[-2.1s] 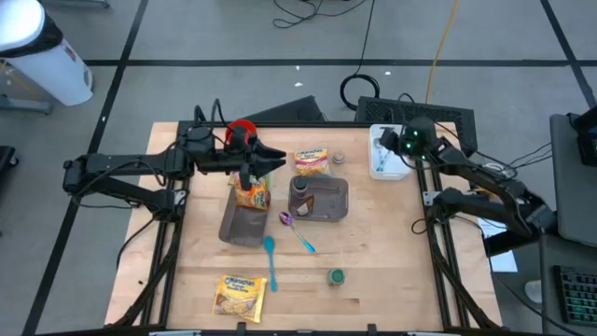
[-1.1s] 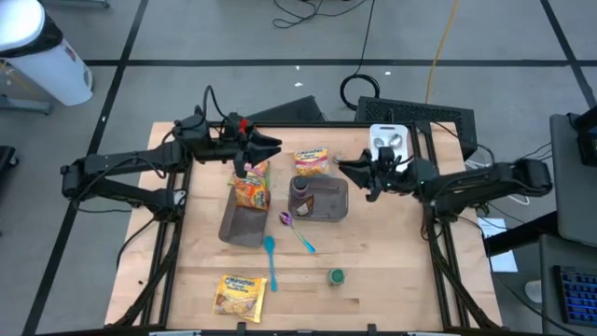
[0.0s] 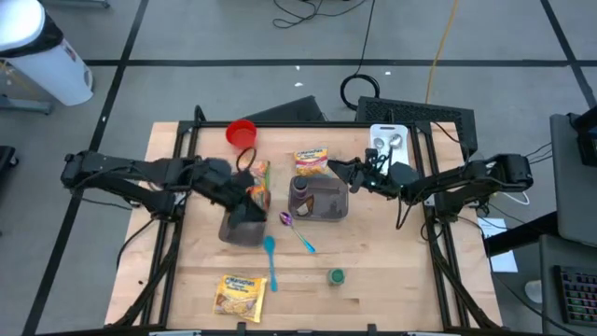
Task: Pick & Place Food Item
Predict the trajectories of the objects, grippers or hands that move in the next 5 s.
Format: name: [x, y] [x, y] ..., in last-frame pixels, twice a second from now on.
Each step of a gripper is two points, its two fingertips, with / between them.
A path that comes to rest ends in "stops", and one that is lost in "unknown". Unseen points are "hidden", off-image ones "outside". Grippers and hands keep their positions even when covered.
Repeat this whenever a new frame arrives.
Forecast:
robot's left gripper: [266, 215]/[267, 221] [239, 254]/[241, 262] [229, 265]/[232, 270] [228, 297]/[234, 300] [208, 284]/[216, 287] [209, 282]/[214, 285] [213, 278]/[218, 280] [218, 282]/[222, 284] [220, 286]/[225, 289] [216, 292]/[220, 295] [216, 290]/[221, 293]
robot's right gripper: [326, 163]/[327, 162] [323, 176]/[323, 175] [322, 201]/[321, 199] [332, 245]/[330, 242] [333, 247]/[331, 244] [326, 223]/[325, 221] [324, 212]/[323, 210] stops

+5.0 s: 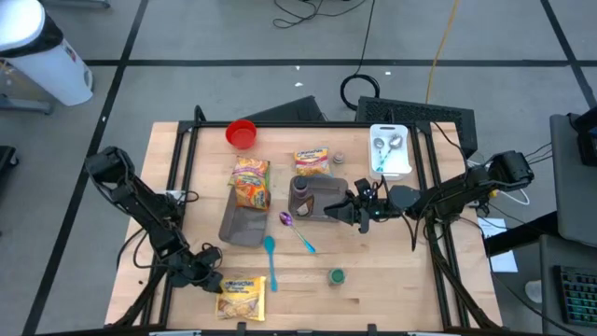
yellow ramen packet: [241, 299] [240, 299] [240, 305] [239, 298] [235, 261] [254, 254] [273, 247] [278, 240] [282, 236] [290, 235] [293, 235]
robot's left gripper: [216, 290]/[221, 293] [224, 287]/[224, 287] [220, 298]/[220, 298] [225, 288]/[225, 288] [228, 259]/[228, 259] [249, 231]/[249, 231] [271, 245]/[271, 245] [277, 239]/[277, 239] [282, 236]/[282, 236] [288, 232]/[288, 232] [288, 231]/[288, 231]
robot's right gripper: [324, 212]/[323, 210] [324, 212]/[323, 210] [324, 212]/[323, 210] [324, 213]/[323, 211] [324, 215]/[323, 213] [317, 214]/[315, 210] [308, 220]/[302, 207] [297, 232]/[290, 221] [294, 229]/[287, 218] stops

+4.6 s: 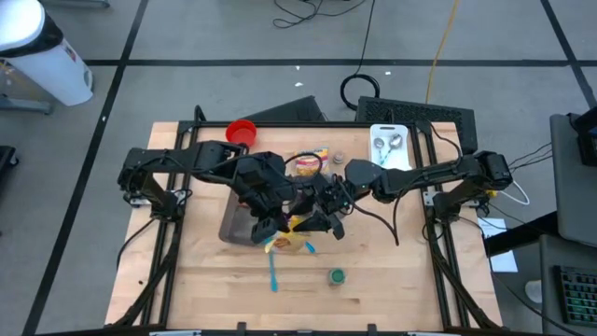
yellow ramen packet: [292, 235] [293, 234] [293, 233] [293, 231] [293, 229] [294, 225] [296, 220] [298, 216] [298, 213] stops
robot's left gripper: [289, 231]/[289, 231] [288, 231]/[288, 231] [288, 231]/[288, 231] [288, 228]/[288, 229] [287, 224]/[287, 225] [287, 217]/[287, 223] [285, 210]/[285, 218] [281, 201]/[281, 208] [284, 196]/[284, 204] stops
robot's right gripper: [293, 229]/[287, 219] [292, 227]/[288, 221] [290, 224]/[290, 224] [290, 223]/[290, 223] [290, 223]/[290, 223] [288, 219]/[288, 219] [289, 216]/[289, 216] [292, 207]/[292, 207] [291, 201]/[291, 201] stops

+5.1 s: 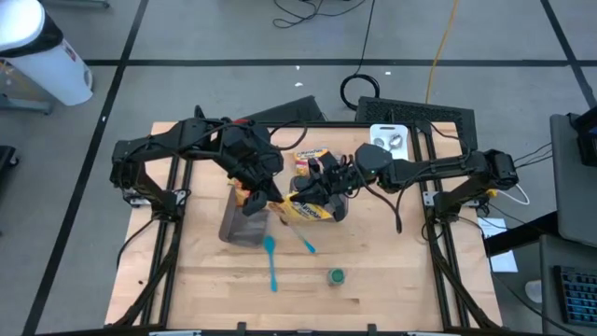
yellow ramen packet: [298, 208] [268, 212] [263, 212] [274, 214] [285, 216] [296, 218] [284, 220] [272, 222] [265, 223] [278, 222] [280, 218]
robot's left gripper: [282, 201]/[282, 201] [272, 203]/[272, 203] [251, 202]/[251, 202] [268, 190]/[268, 190] [283, 197]/[283, 197] [283, 209]/[283, 209] [253, 192]/[253, 192] [234, 210]/[234, 210] [258, 220]/[258, 220] [273, 218]/[273, 218] [277, 214]/[277, 214]
robot's right gripper: [291, 197]/[291, 197] [293, 198]/[289, 190] [292, 199]/[288, 190] [292, 203]/[289, 194] [292, 203]/[289, 194] [293, 204]/[290, 195] [295, 202]/[292, 193] [294, 202]/[292, 192] [290, 212]/[287, 202] stops

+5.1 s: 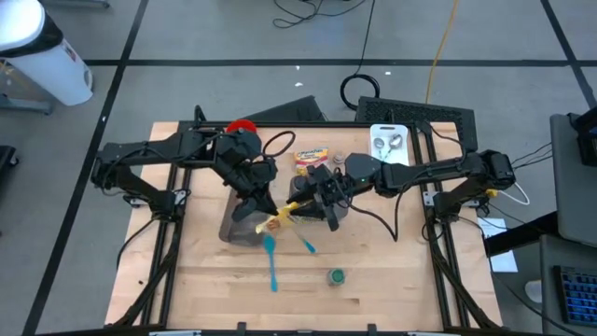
yellow ramen packet: [281, 217] [284, 217] [285, 212] [286, 208] [285, 205] [285, 205] [277, 204] [260, 201] [248, 200] stops
robot's left gripper: [277, 214]/[277, 214] [277, 214]/[277, 214] [278, 205]/[278, 210] [278, 194]/[278, 203] [275, 194]/[275, 201] [275, 197]/[275, 197] [270, 199]/[270, 199] [246, 193]/[246, 193] [232, 195]/[232, 195] [232, 198]/[232, 198] [236, 198]/[236, 198]
robot's right gripper: [290, 213]/[287, 204] [289, 208]/[288, 208] [288, 205]/[288, 205] [287, 199]/[287, 199] [287, 198]/[287, 198] [287, 198]/[287, 198] [287, 200]/[286, 197] [287, 196]/[285, 186] [288, 195]/[287, 186] [287, 190]/[289, 182] [289, 185]/[291, 177]

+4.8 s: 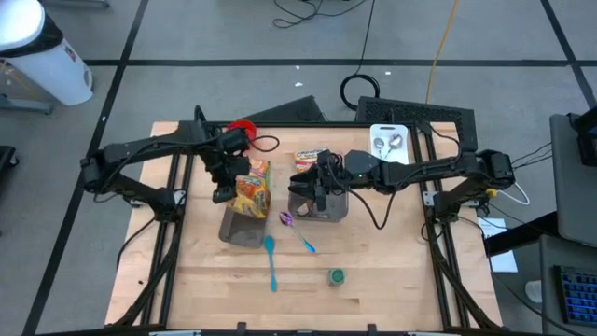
robot's left gripper: [234, 198]/[234, 198] [238, 200]/[238, 200] [243, 196]/[243, 196] [245, 197]/[245, 197] [247, 197]/[247, 197] [251, 195]/[251, 196] [244, 193]/[245, 199] [239, 180]/[241, 187] [242, 155]/[241, 165] [237, 171]/[233, 178] [244, 164]/[239, 169]
robot's right gripper: [288, 187]/[290, 179] [290, 184]/[291, 176] [290, 184]/[291, 176] [290, 186]/[291, 178] [290, 186]/[291, 178] [290, 186]/[291, 178] [290, 186]/[291, 178] [290, 187]/[291, 178] [290, 186]/[292, 179] [290, 172]/[296, 166] [291, 170]/[297, 164]

